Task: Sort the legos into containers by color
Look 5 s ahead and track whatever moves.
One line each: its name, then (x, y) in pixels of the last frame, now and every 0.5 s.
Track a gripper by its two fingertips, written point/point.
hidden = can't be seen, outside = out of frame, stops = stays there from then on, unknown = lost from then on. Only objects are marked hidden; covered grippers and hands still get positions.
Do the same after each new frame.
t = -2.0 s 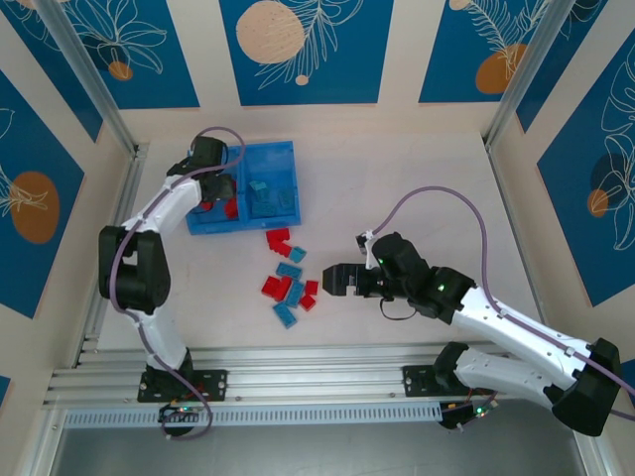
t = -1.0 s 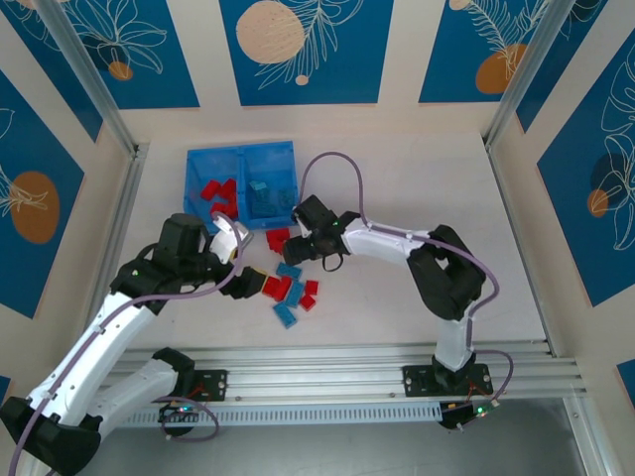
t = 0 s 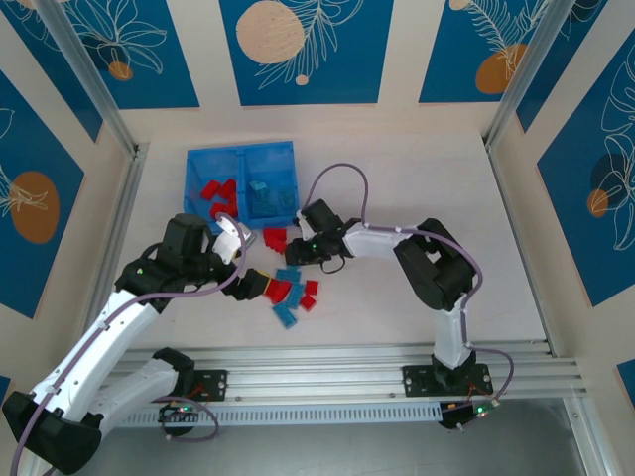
robot's left gripper: (244, 253)/(268, 277) (222, 244)/(253, 265) (191, 239)/(229, 254) (189, 238)/(228, 252) (224, 250)/(258, 253) (257, 264)/(287, 251) (266, 252)/(285, 243) (261, 258)/(267, 255) (211, 193)/(219, 190) (210, 181)/(225, 178) (231, 205)/(248, 201)
robot's right gripper: (288, 259)/(298, 257) (275, 229)/(286, 224) (258, 186)/(269, 180) (257, 186)/(274, 177) (297, 231)/(326, 214) (321, 268)/(350, 258) (321, 270)/(351, 260) (319, 271)/(349, 262) (317, 270)/(346, 261) (318, 272)/(348, 264) (309, 268)/(339, 261)

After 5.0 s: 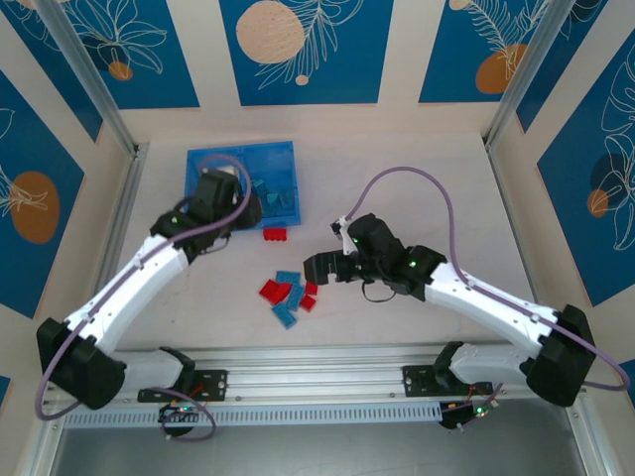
red lego brick: (275, 234) (275, 234) hidden hidden hidden hidden (220, 191) hidden (220, 192) stops
blue lego brick: (288, 277) (288, 277) (288, 277) (288, 277) (288, 277) (288, 277) (288, 277) (288, 277) (288, 277) (290, 274) (311, 256)
robot's left gripper: (235, 209)/(252, 206) (251, 245)/(285, 243) (257, 235)/(286, 238) (266, 236)/(284, 237) (244, 219)/(264, 218) (199, 177)/(217, 171) (193, 175)/(221, 160) (239, 203)/(269, 221) (231, 248)/(256, 279) (229, 246)/(255, 276) (226, 244)/(253, 274)
robot's right gripper: (308, 268)/(338, 261) (306, 263)/(337, 260) (315, 261)/(346, 259) (316, 261)/(347, 259) (314, 263)/(345, 260) (316, 262)/(347, 260) (321, 261)/(352, 259) (299, 282)/(328, 266) (293, 281)/(310, 265) (295, 273)/(305, 265) (305, 257)/(323, 248)

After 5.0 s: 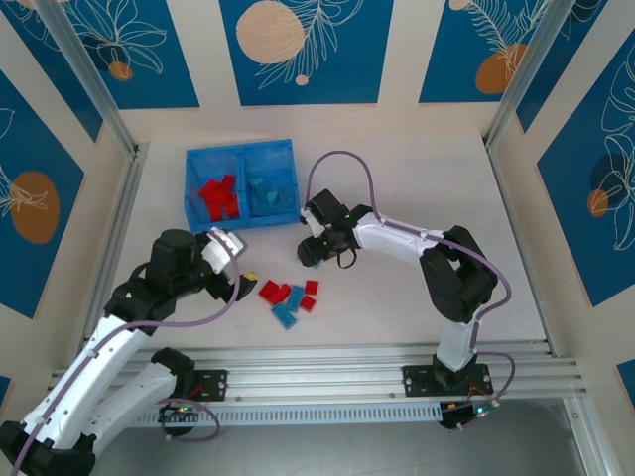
blue lego brick: (313, 258) (295, 231) (277, 205) (258, 182) hidden (261, 199) stops
red lego brick: (270, 291) (270, 291) (270, 291) (270, 291) (270, 291) (270, 291) (270, 291) (269, 291) (265, 292) (256, 294) hidden
robot's left gripper: (226, 244)/(253, 273) (235, 248)/(259, 281) (241, 251)/(261, 288) (193, 236)/(230, 260) (190, 235)/(228, 258) (192, 235)/(229, 258) (235, 256)/(266, 264) (256, 281)/(279, 282) (257, 286)/(278, 288) (252, 286)/(262, 287) (209, 200)/(220, 199)
robot's right gripper: (306, 258)/(323, 249) (301, 262)/(317, 251) (296, 239)/(305, 233) (258, 182)/(269, 177) (250, 193)/(265, 188) (264, 193)/(282, 185) (322, 273)/(345, 265) (329, 276)/(353, 273) (326, 278)/(350, 275) (309, 279)/(334, 274) (302, 280)/(327, 272)

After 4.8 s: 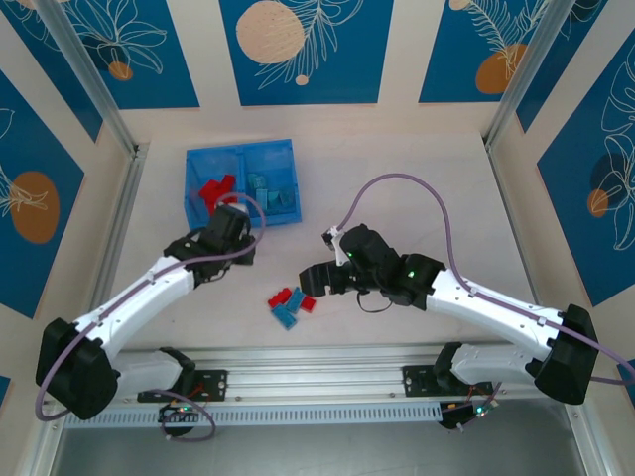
blue lego brick: (285, 315) (285, 315) (285, 315) (285, 315) hidden hidden hidden (281, 240) hidden hidden hidden
robot's left gripper: (236, 244)/(247, 245) (197, 174)/(207, 171) (197, 167)/(216, 158) (242, 224)/(266, 241) (211, 247)/(241, 269) (209, 247)/(241, 269) (210, 247)/(242, 270) (236, 256)/(259, 290) (228, 250)/(255, 280) stops
robot's right gripper: (302, 280)/(327, 272) (303, 281)/(327, 273) (313, 280)/(338, 273) (287, 289)/(311, 281) (269, 326)/(289, 311) (278, 332)/(298, 317) (279, 326)/(290, 319) (279, 290)/(290, 284) (275, 198)/(286, 196) (260, 174)/(274, 173) (260, 167)/(278, 166)

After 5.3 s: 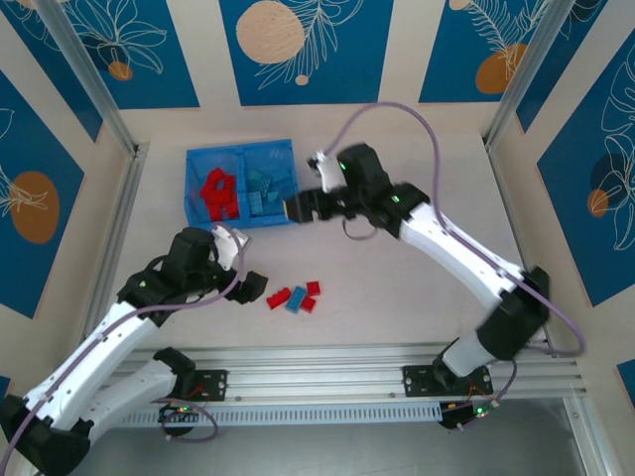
red lego brick: (279, 297) (277, 295) (276, 292) (274, 289) hidden hidden (230, 179) hidden (230, 178) stops
robot's left gripper: (234, 259)/(264, 278) (261, 287)/(284, 294) (269, 295)/(286, 301) (269, 297)/(275, 298) (238, 220)/(246, 221) (214, 170)/(221, 169) (212, 171)/(227, 167) (237, 219)/(257, 234) (225, 270)/(249, 302) stops
robot's right gripper: (286, 208)/(305, 202) (332, 280)/(352, 270) (336, 279)/(357, 272) (331, 284)/(352, 276) (324, 280)/(347, 273) (331, 281)/(353, 274) (329, 285)/(352, 277) (298, 296)/(320, 275) (281, 300)/(298, 275) (287, 312)/(302, 289) (289, 306)/(301, 288)

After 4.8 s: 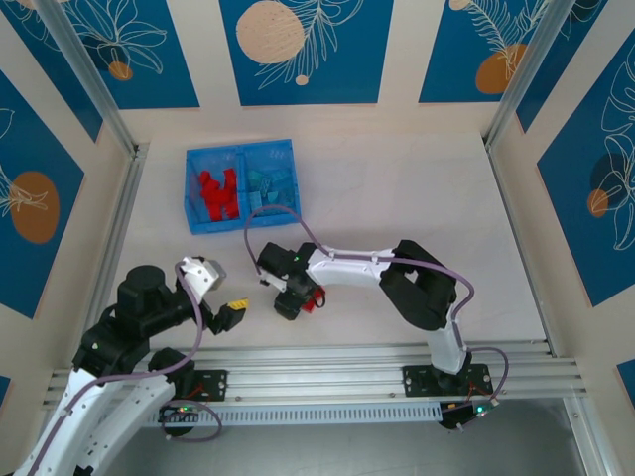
small red square lego: (308, 304) (310, 305) (310, 305) (310, 305) (310, 305) (310, 305) hidden hidden hidden (211, 184) hidden
robot's left gripper: (220, 267)/(247, 298) (224, 269)/(248, 303) (200, 260)/(234, 285) (194, 259)/(230, 282) (195, 259)/(231, 280) (274, 277)/(300, 288) (300, 298)/(318, 308) (300, 295)/(309, 299) (225, 209)/(236, 210) (206, 165)/(221, 162) (216, 177)/(237, 172)
robot's right gripper: (290, 310)/(301, 292) (270, 263)/(285, 246) (254, 179)/(272, 169) (257, 182)/(276, 168) (256, 168)/(283, 151) (323, 254)/(351, 238) (348, 278)/(378, 271) (342, 281)/(371, 274) (335, 279)/(362, 272) (334, 271)/(360, 263) (332, 270)/(358, 263)

